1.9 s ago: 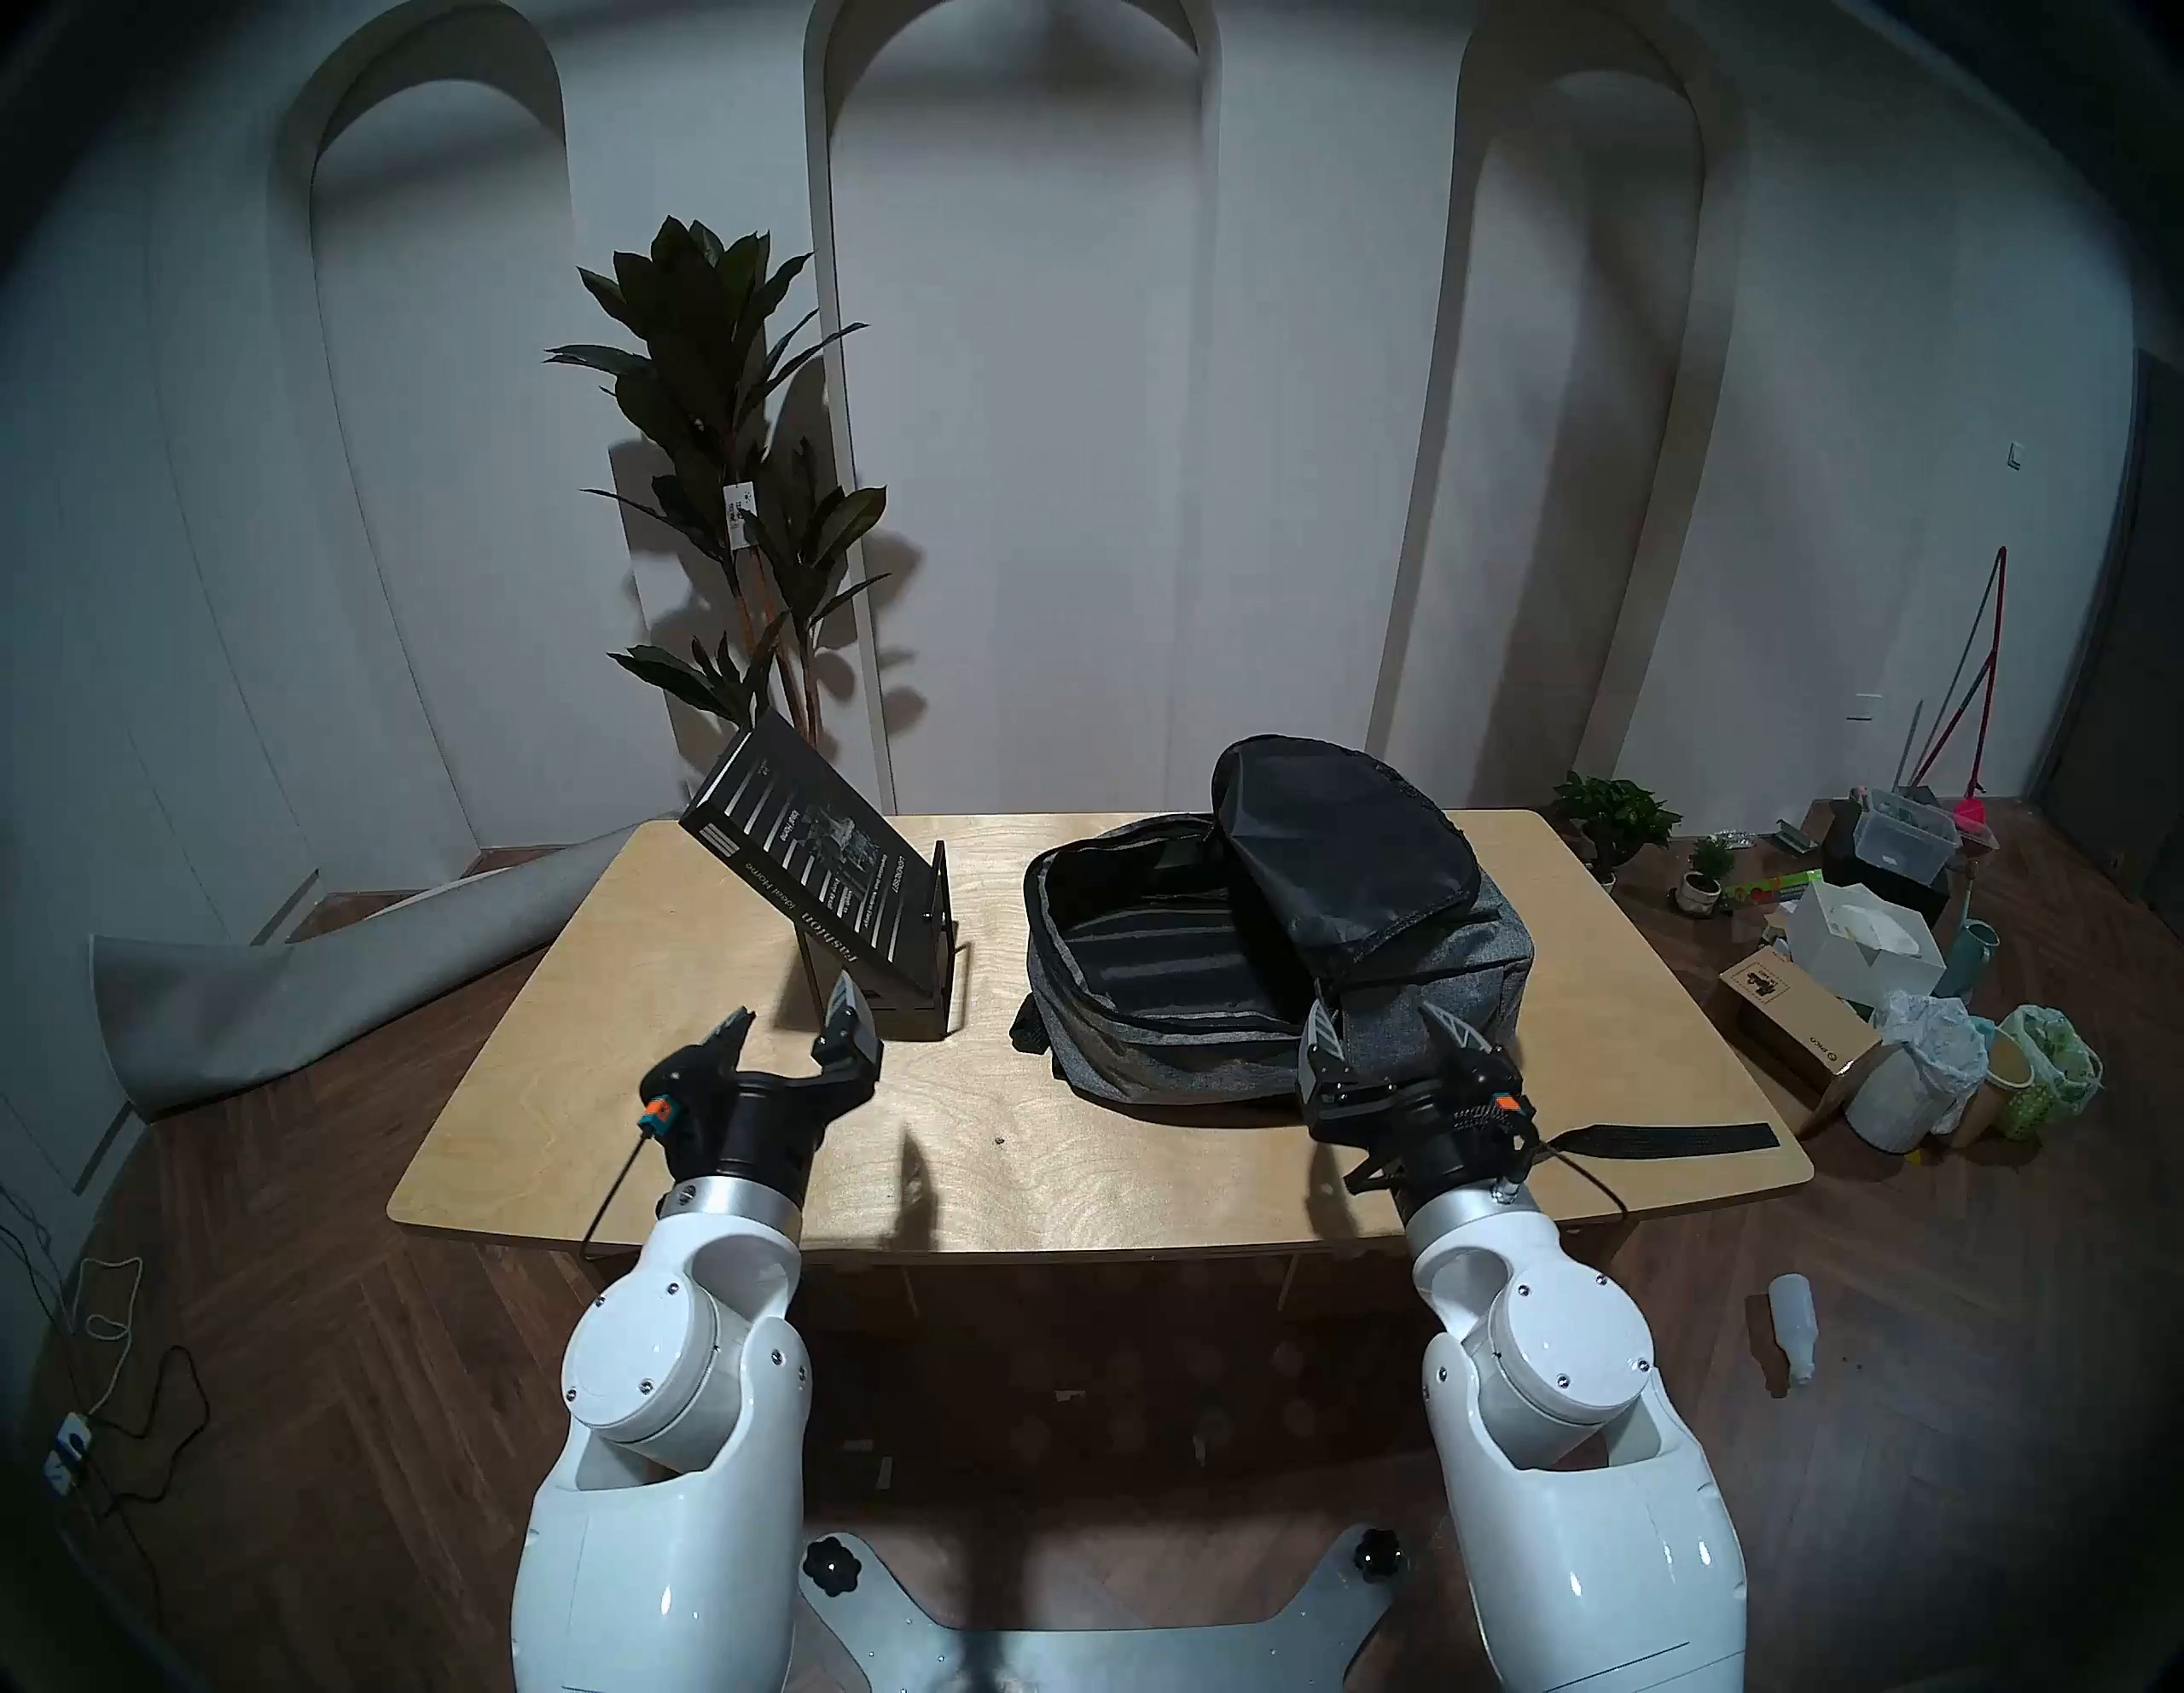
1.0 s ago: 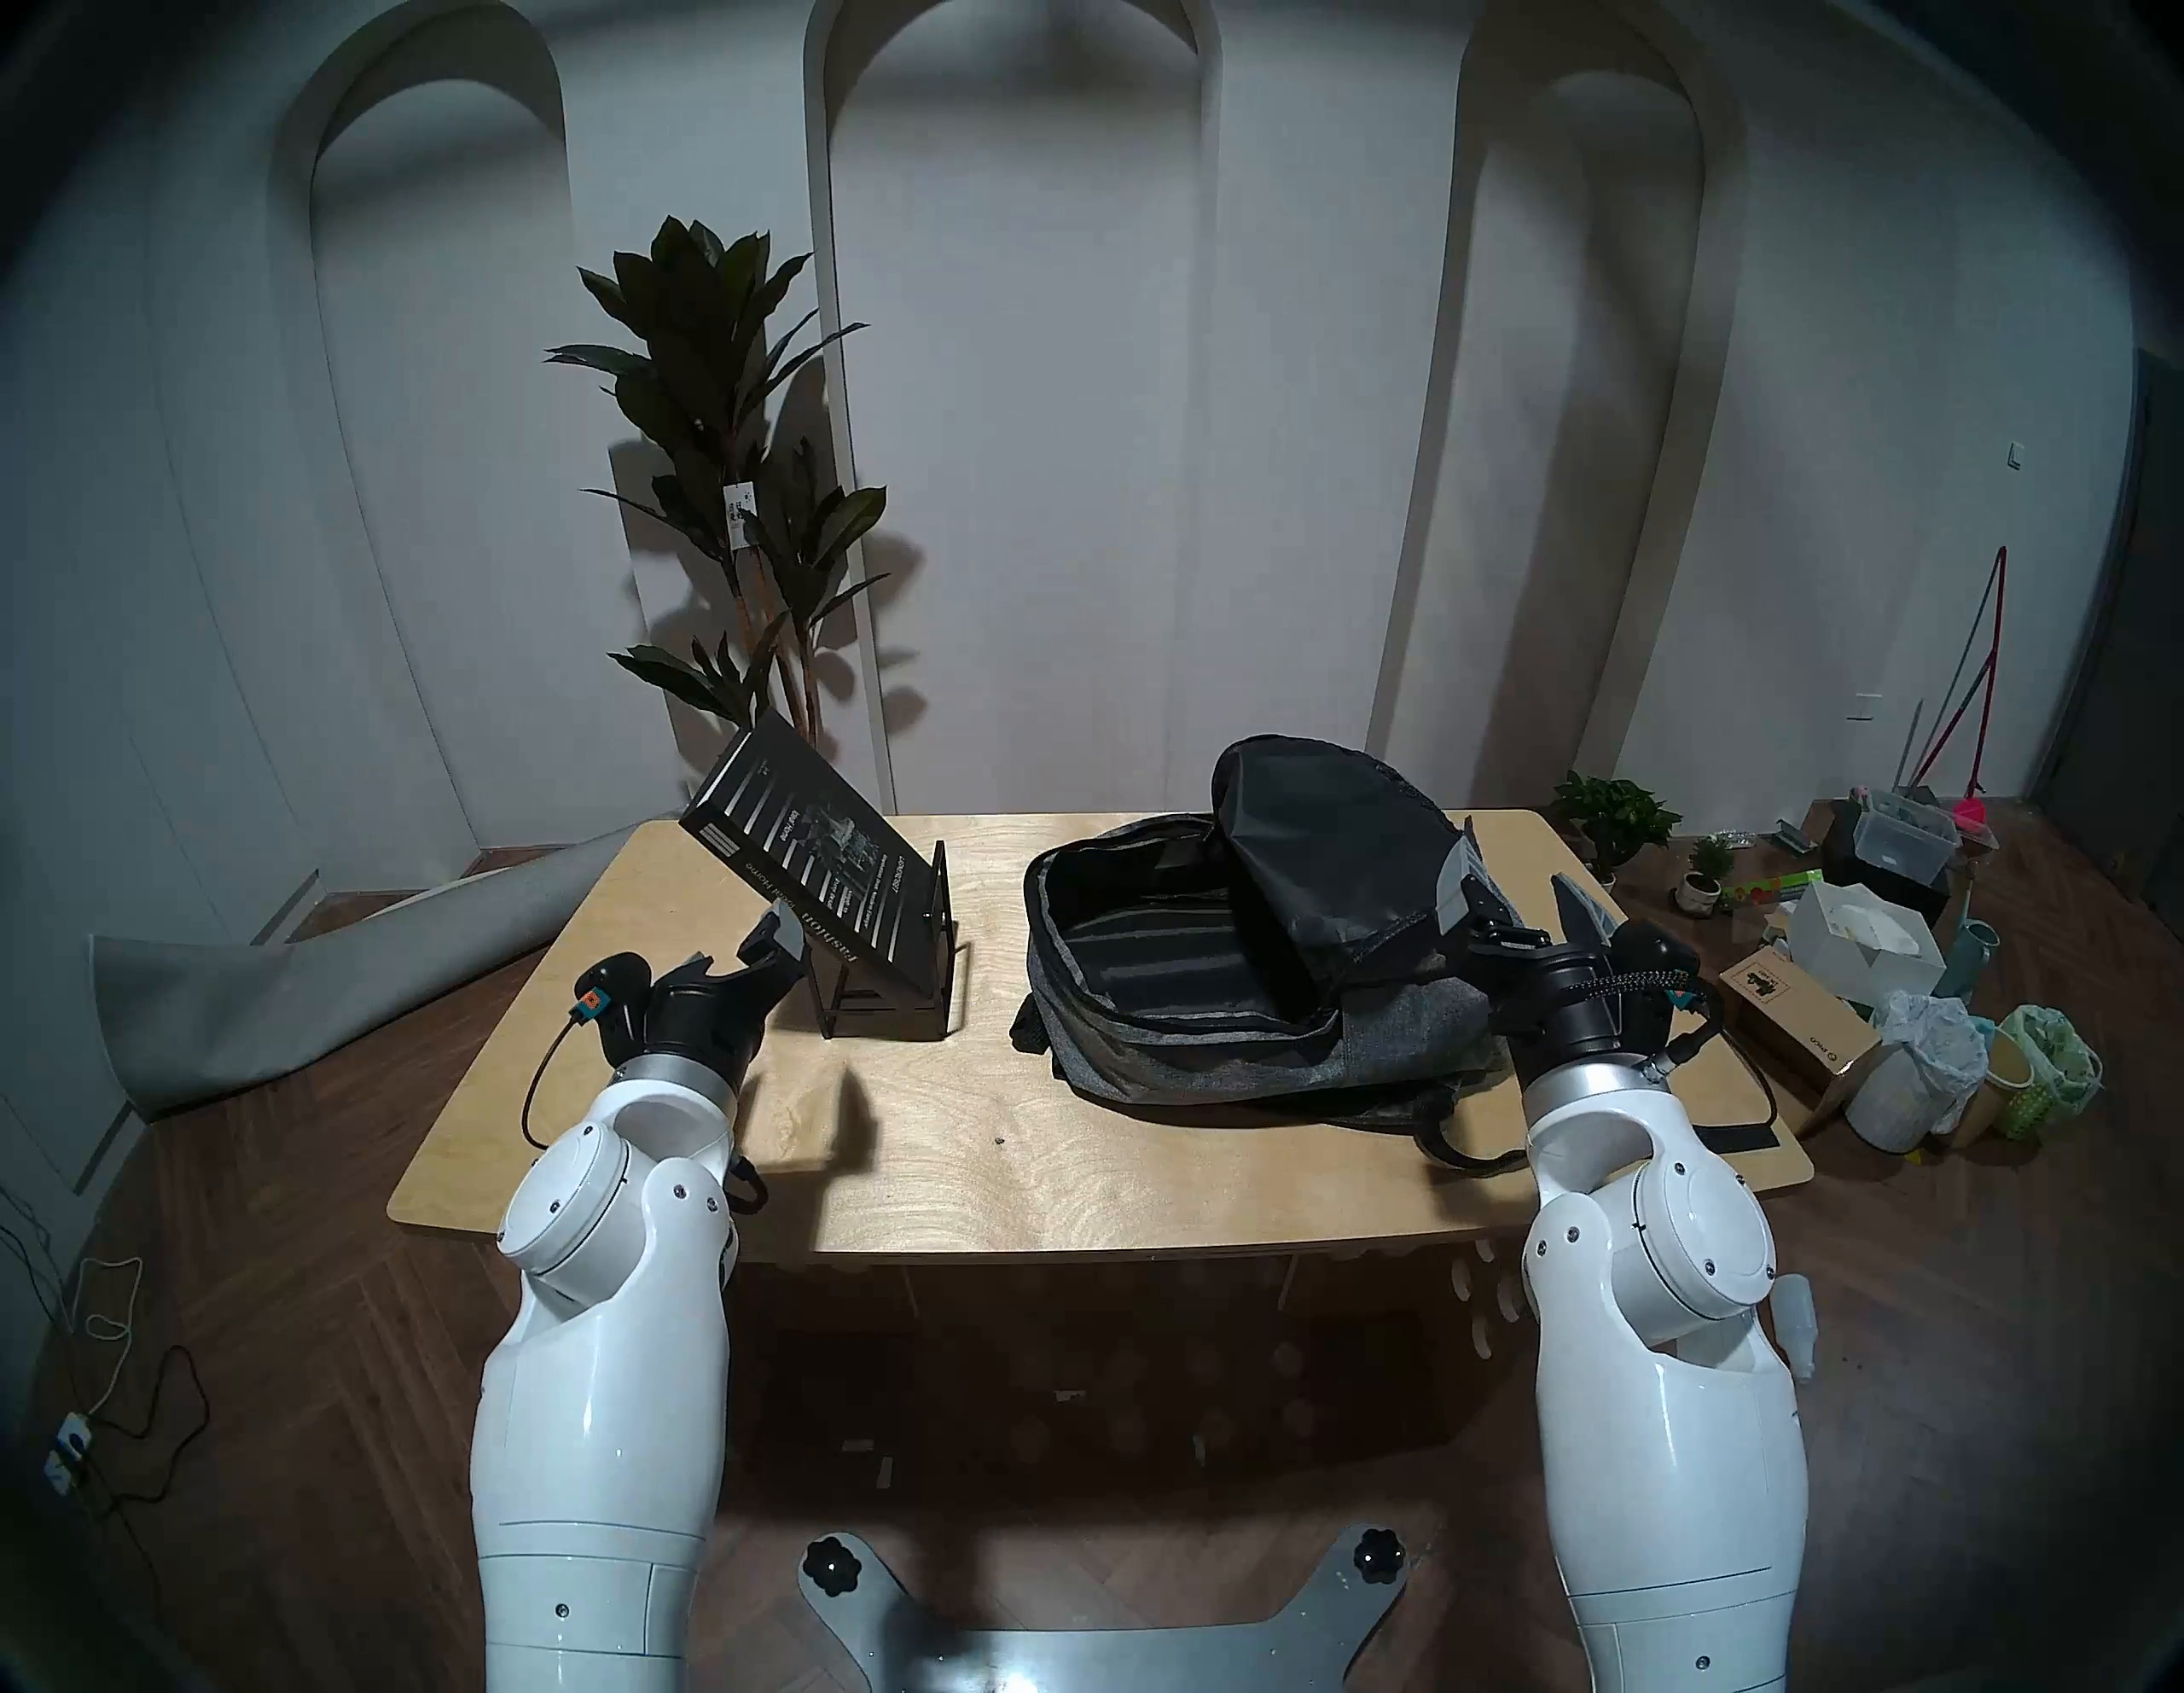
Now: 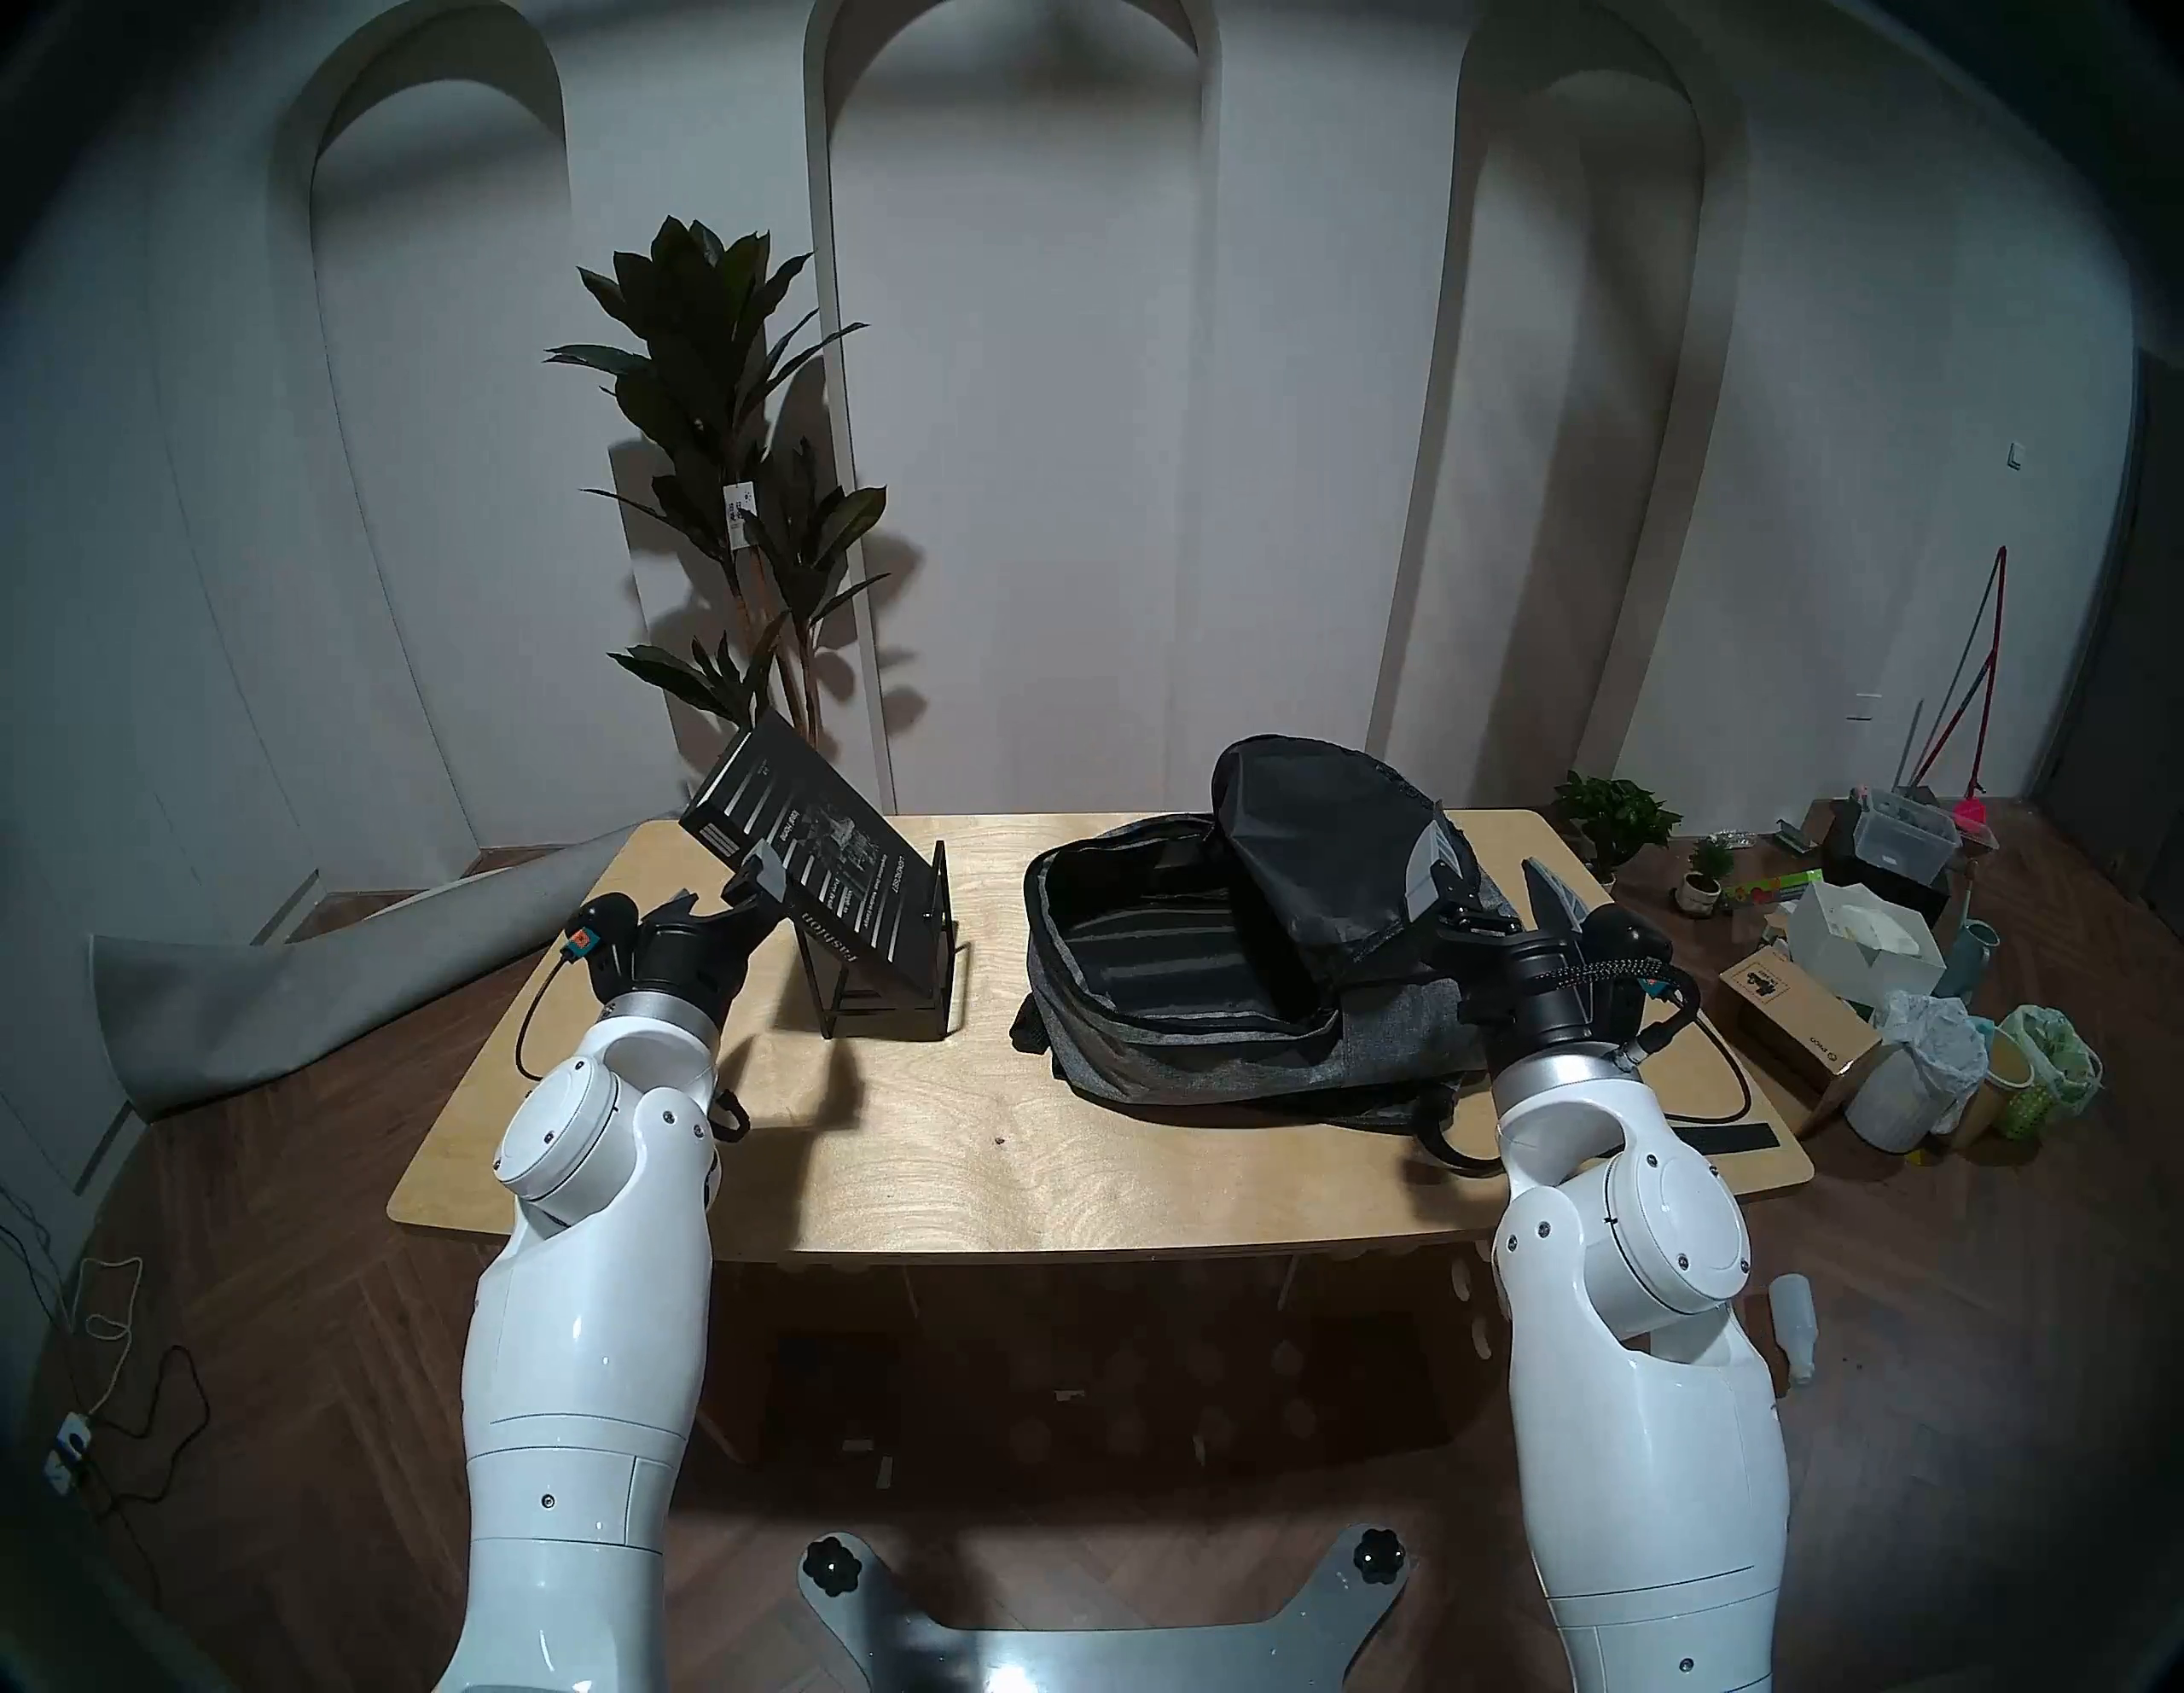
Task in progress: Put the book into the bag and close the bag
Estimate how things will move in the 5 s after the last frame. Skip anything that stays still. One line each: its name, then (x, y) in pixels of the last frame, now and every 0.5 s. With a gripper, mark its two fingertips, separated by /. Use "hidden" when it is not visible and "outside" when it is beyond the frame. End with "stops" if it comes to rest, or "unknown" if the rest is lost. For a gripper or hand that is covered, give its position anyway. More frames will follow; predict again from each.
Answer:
black book: (829, 860) (829, 860) (829, 860) (825, 858) (819, 846) (860, 778) (844, 743) (883, 723) (958, 730) (1035, 773) (1071, 814)
robot's left gripper: (676, 893)/(750, 847) (665, 860)/(736, 810) (683, 850)/(752, 800) (690, 831)/(759, 785) (702, 802)/(724, 785) (737, 733)/(759, 714) (713, 682)/(738, 665) (752, 632)/(777, 613) (843, 661)/(867, 640) (941, 693)/(965, 671) (957, 734)/(980, 710)
robot's right gripper: (1510, 855)/(1419, 822) (1491, 857)/(1401, 827) (1488, 861)/(1397, 833) (1502, 864)/(1410, 832) (1509, 862)/(1417, 828) (1526, 858)/(1435, 826) (1527, 854)/(1439, 823) (1639, 783)/(1548, 756) (1728, 749)/(1638, 726) (1740, 708)/(1656, 691) (1703, 668)/(1621, 659)

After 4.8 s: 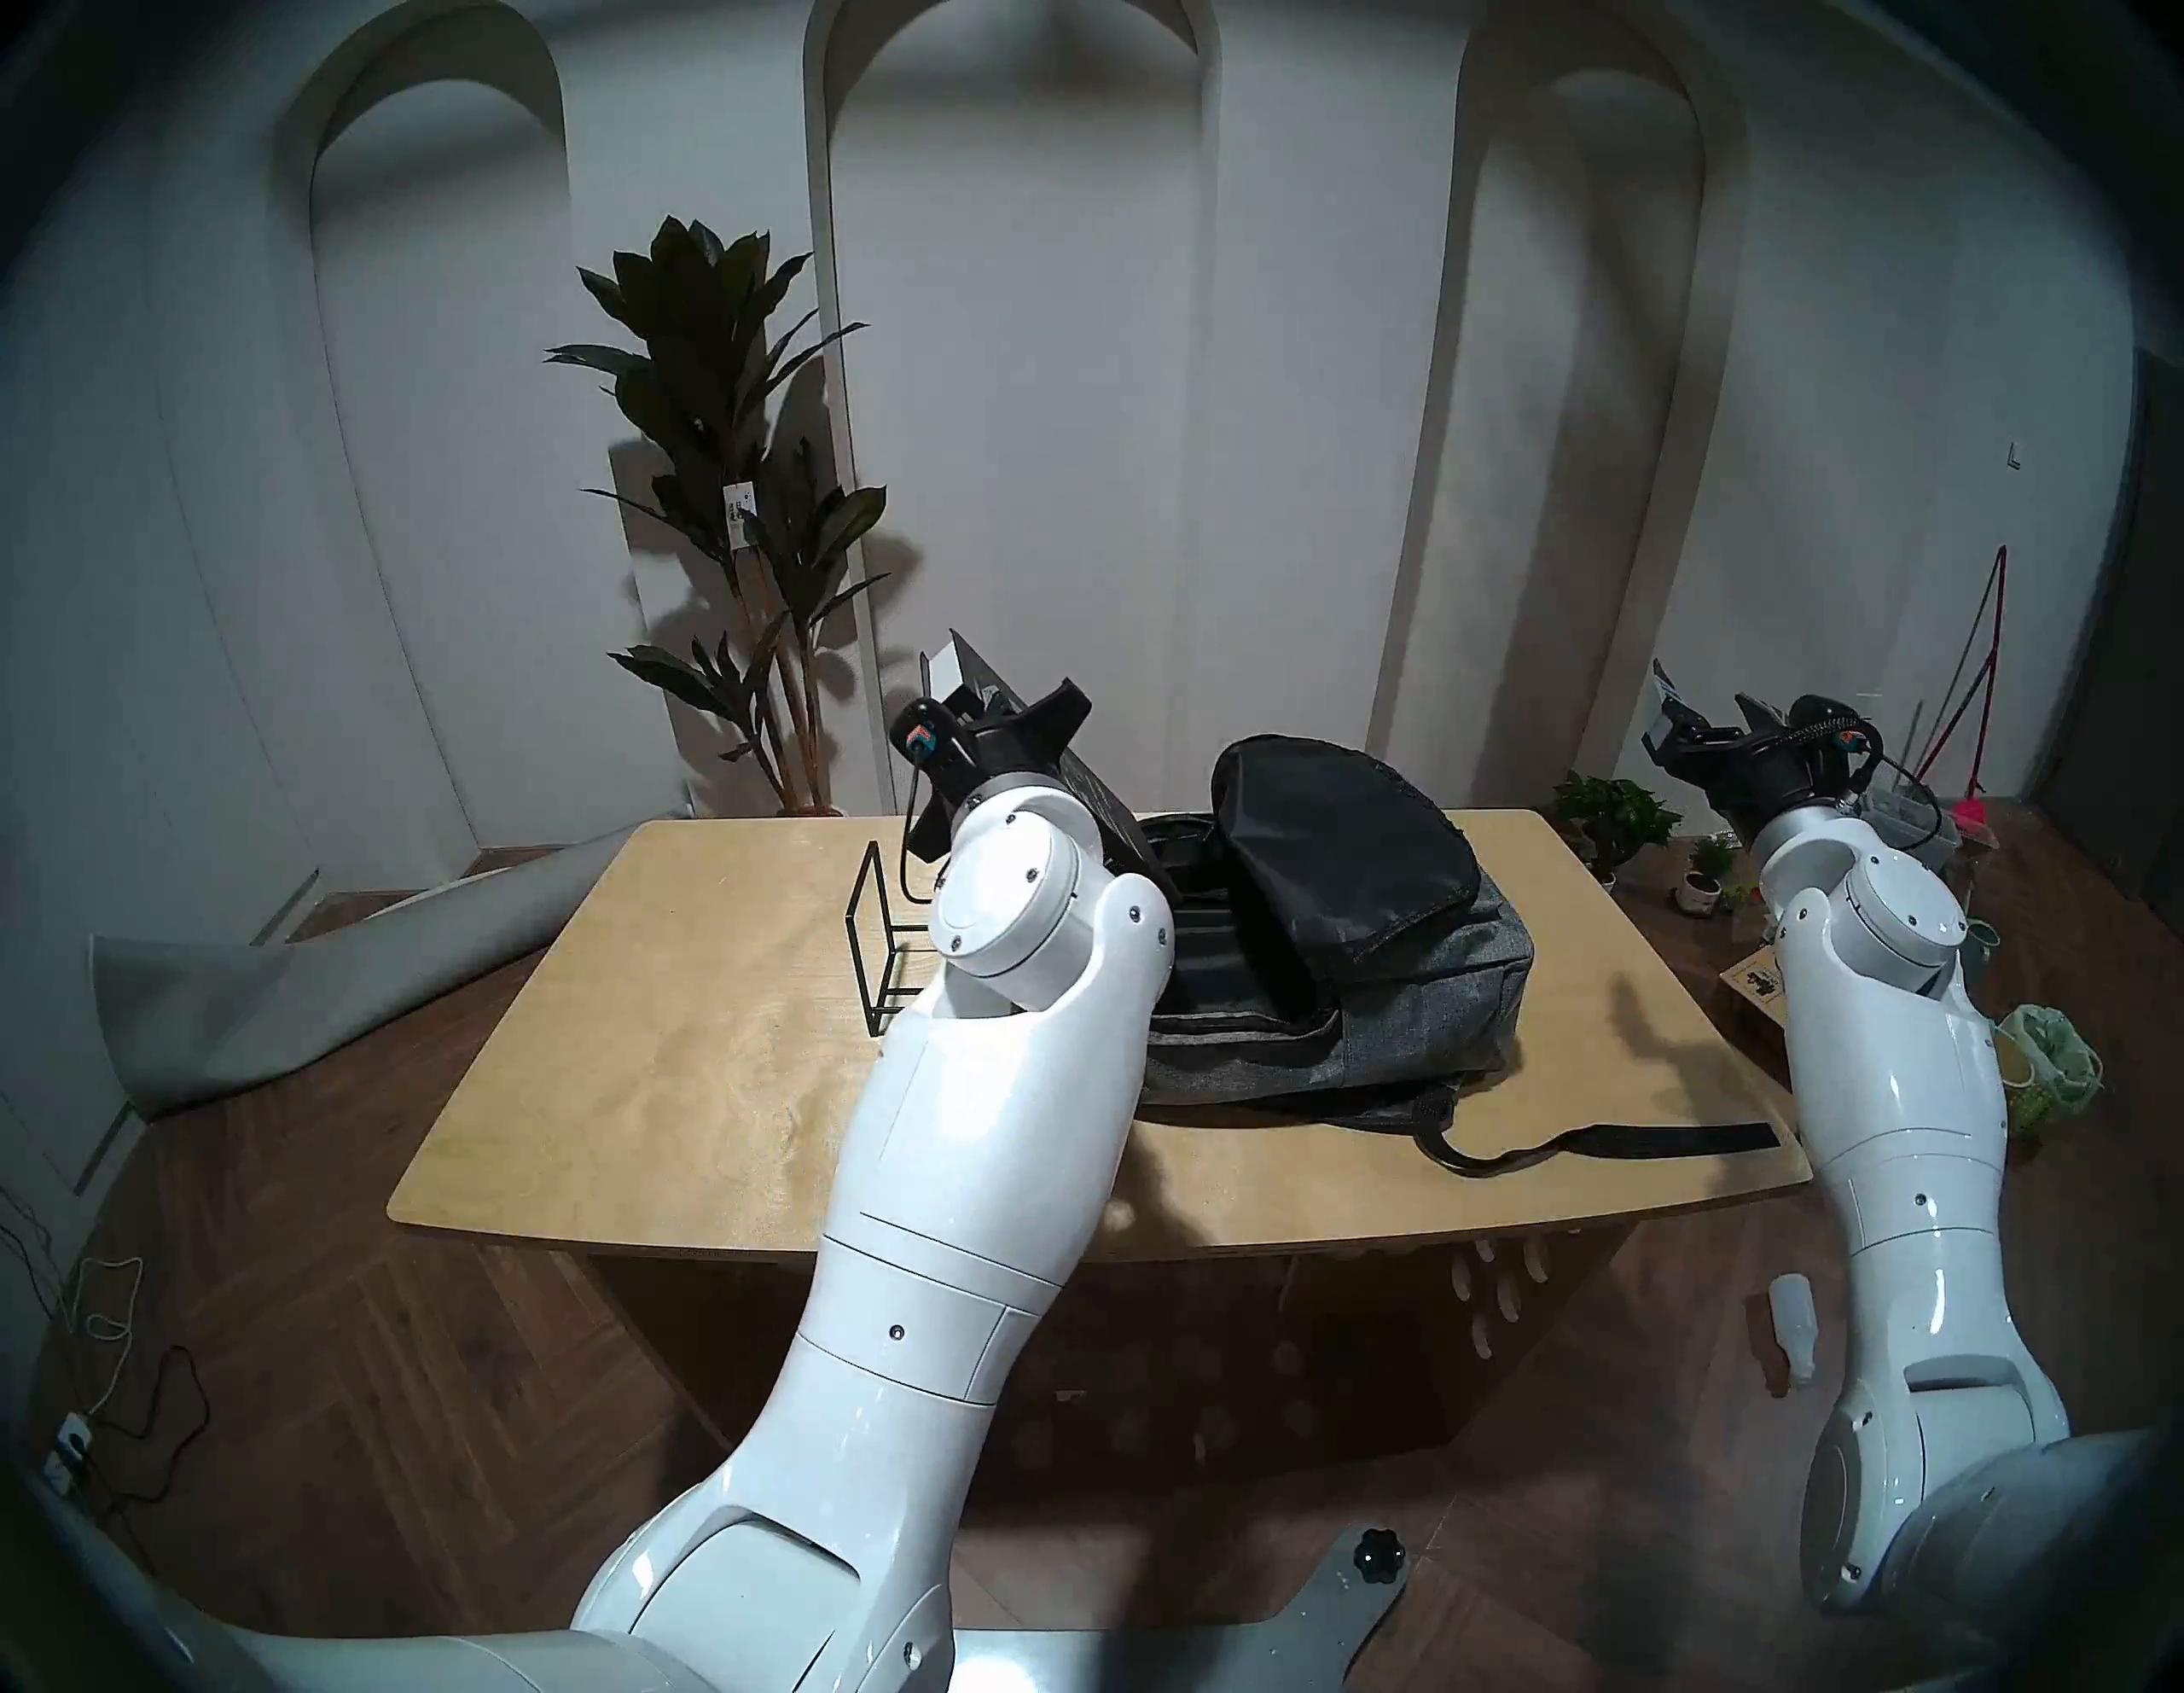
black book: (1061, 802) (1086, 831) (1110, 861) (1133, 886) (1154, 899) (1174, 909) (1188, 914) (1199, 919) (1210, 923) (1223, 920) (1239, 910)
robot's left gripper: (947, 722)/(970, 699) (985, 765)/(1008, 740) (1015, 802)/(1037, 778) (1043, 850)/(1062, 826) (1081, 863)/(1100, 839) (1102, 879)/(1120, 855) (1113, 896)/(1130, 872) (1140, 903)/(1159, 881) (1144, 939)/(1218, 876) (1156, 924)/(1242, 871) (1164, 887)/(1263, 855)
robot's right gripper: (1720, 683)/(1638, 671) (1685, 649)/(1604, 645) (1687, 617)/(1606, 617) (1684, 611)/(1601, 616) (1688, 612)/(1604, 619) (1672, 623)/(1587, 635) (1636, 629)/(1552, 645) (1640, 628)/(1556, 643) (1644, 637)/(1562, 650) (1643, 647)/(1562, 655) (1647, 659)/(1568, 662)

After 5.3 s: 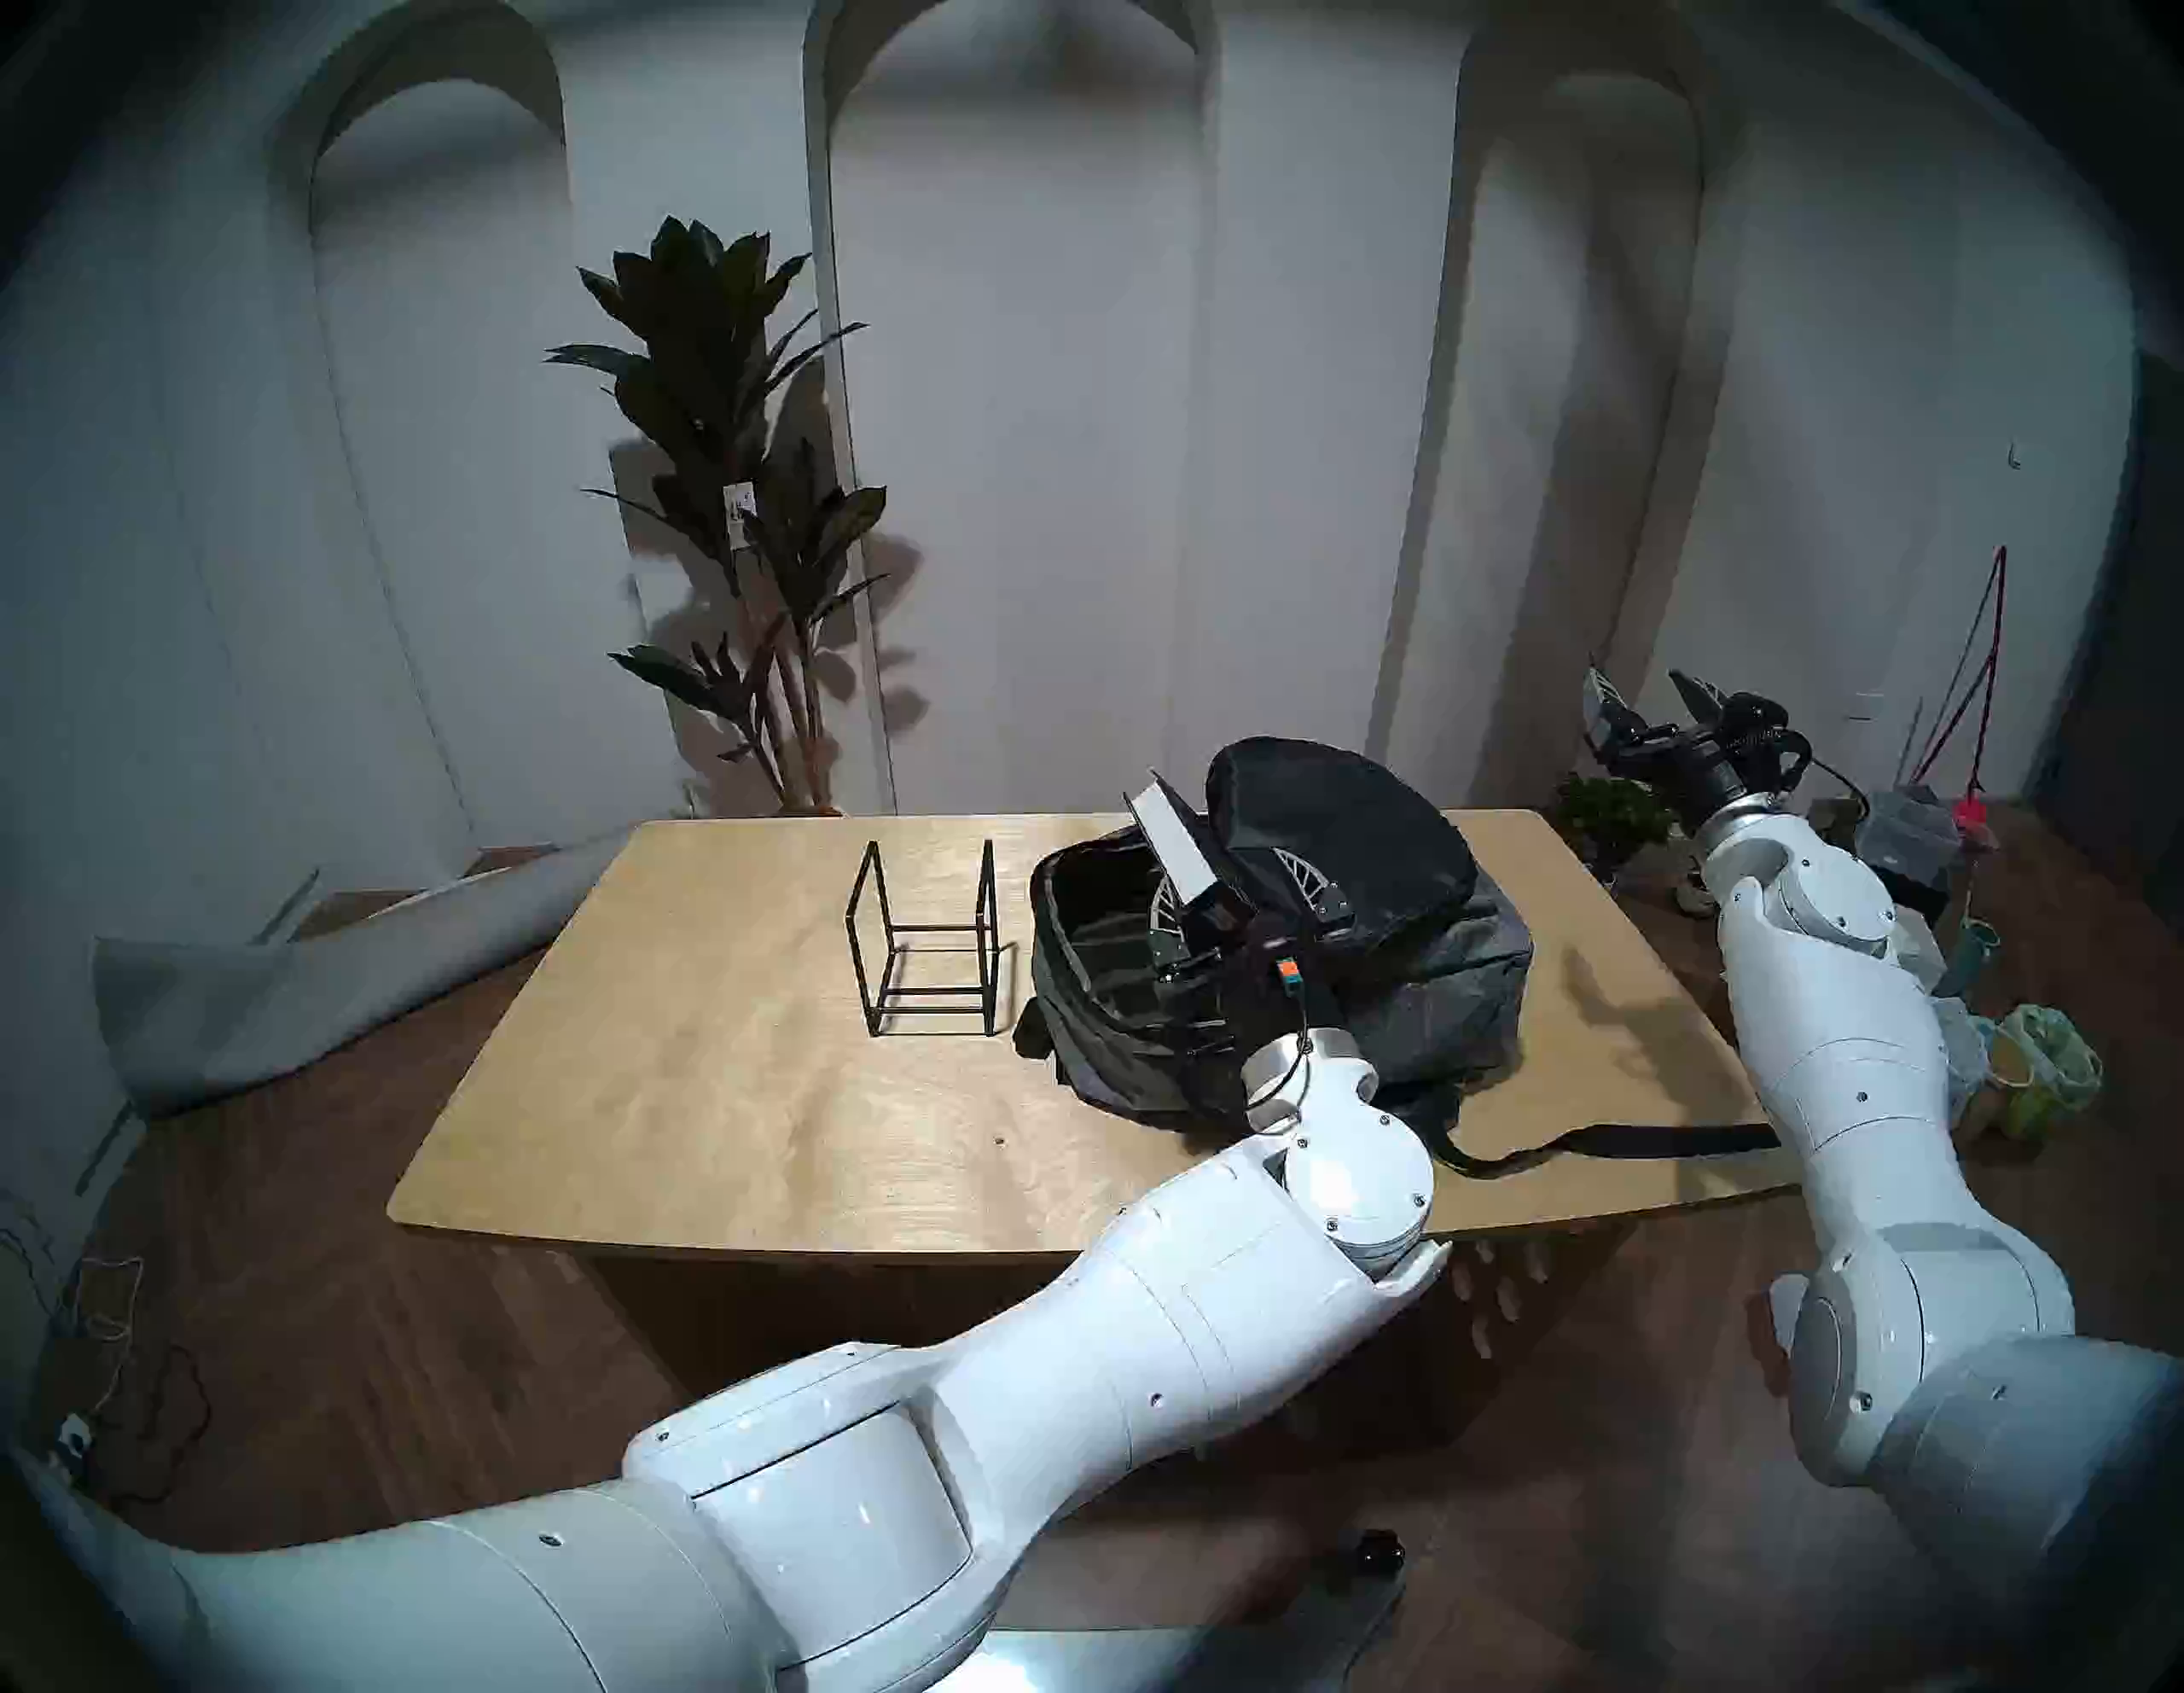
black book: (1246, 908) (1223, 939) (1201, 969) stops
robot's left gripper: (1166, 879)/(1267, 853) (1135, 865)/(1238, 837) (1037, 802)/(1141, 758) (871, 725)/(975, 668) (799, 706)/(910, 661) (745, 692)/(862, 663) (705, 671)/(828, 658) (704, 650)/(829, 658) (728, 650)/(850, 681) (763, 671)/(876, 723) (807, 704)/(909, 769)
robot's right gripper: (1656, 663)/(1577, 665) (1653, 654)/(1574, 655) (1635, 646)/(1557, 643) (1629, 669)/(1552, 665) (1590, 712)/(1515, 715) (1530, 746)/(1457, 757) (1531, 724)/(1457, 740) (1596, 652)/(1515, 670) (1616, 681)/(1534, 696) (1578, 781)/(1499, 790) (1560, 829)/(1484, 826)

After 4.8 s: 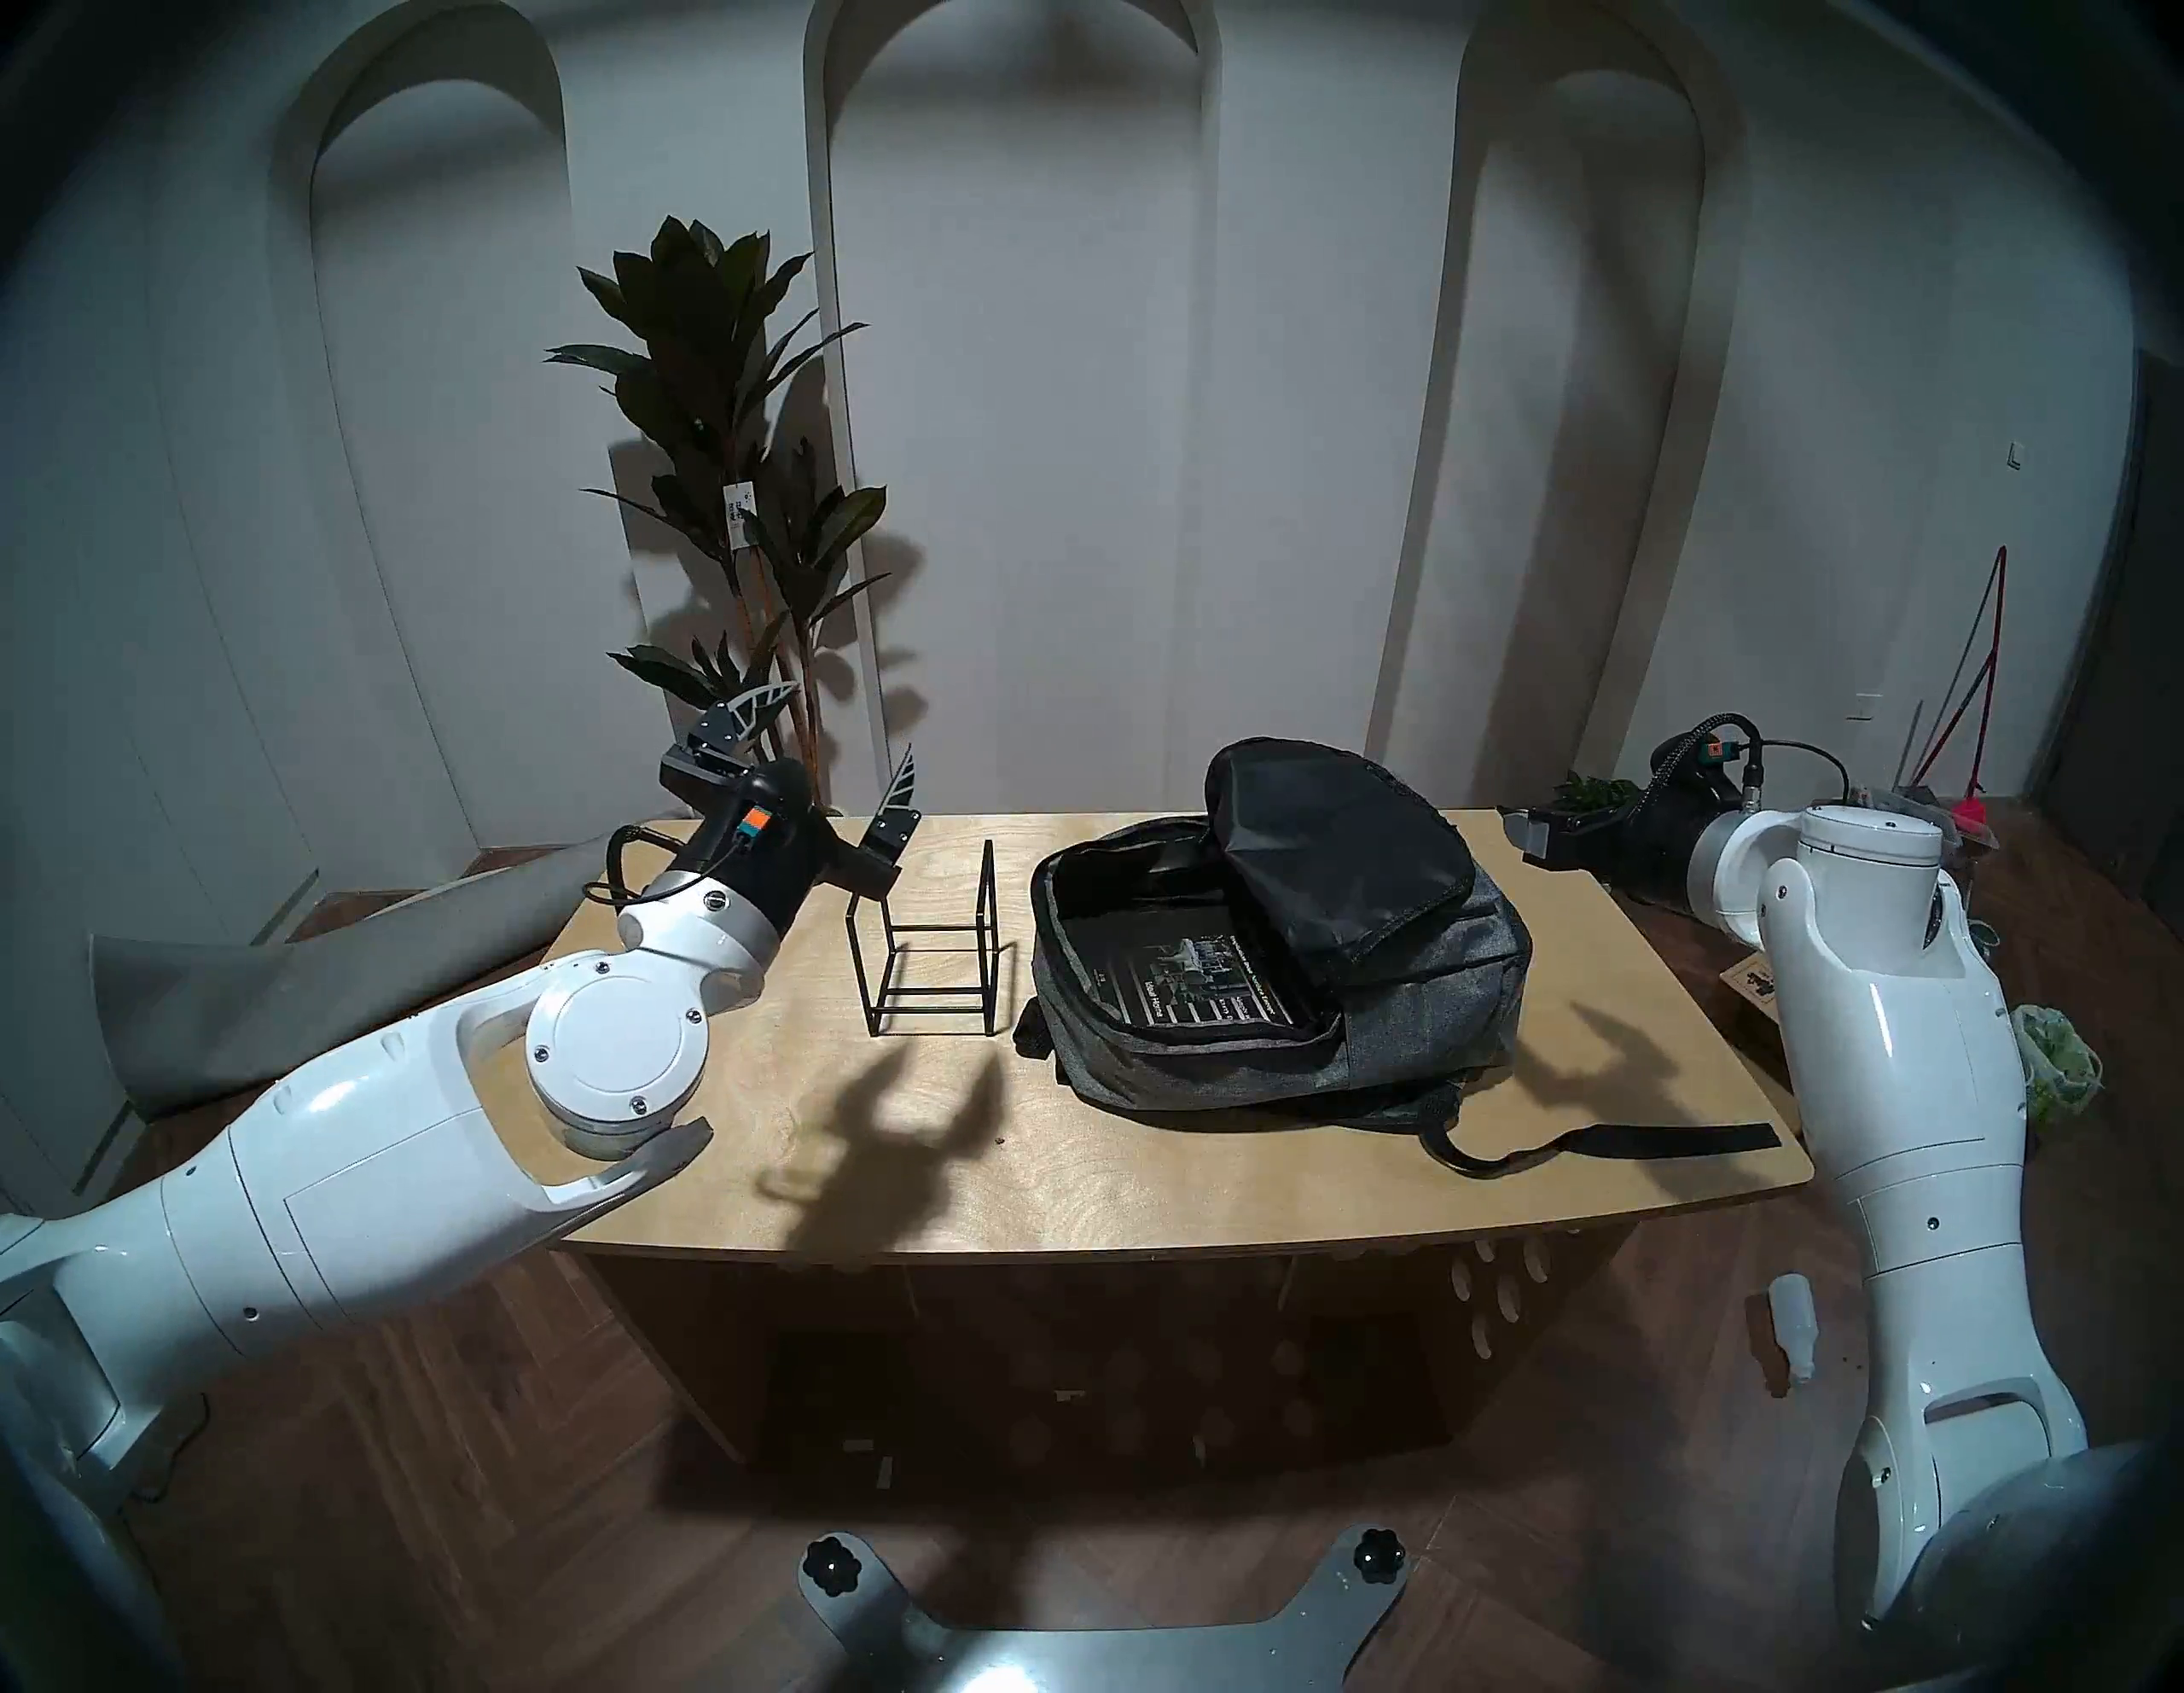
robot's left gripper: (791, 690)/(897, 751) (822, 727)/(918, 796) (846, 771)/(931, 844) (850, 795)/(930, 866) (832, 767)/(917, 821) (822, 746)/(912, 789) (813, 749)/(905, 787) (807, 745)/(902, 781) (799, 743)/(895, 776) (783, 745)/(881, 777) (740, 759)/(839, 785)
robot's right gripper: (1569, 815)/(1492, 817) (1557, 814)/(1481, 806) (1541, 802)/(1467, 784) (1516, 828)/(1444, 802) (1479, 849)/(1408, 817) (1452, 856)/(1382, 820) (1431, 856)/(1361, 814) (1435, 843)/(1365, 797) (1431, 847)/(1361, 798) (1357, 842)/(1333, 824) (1263, 838)/(1243, 826)

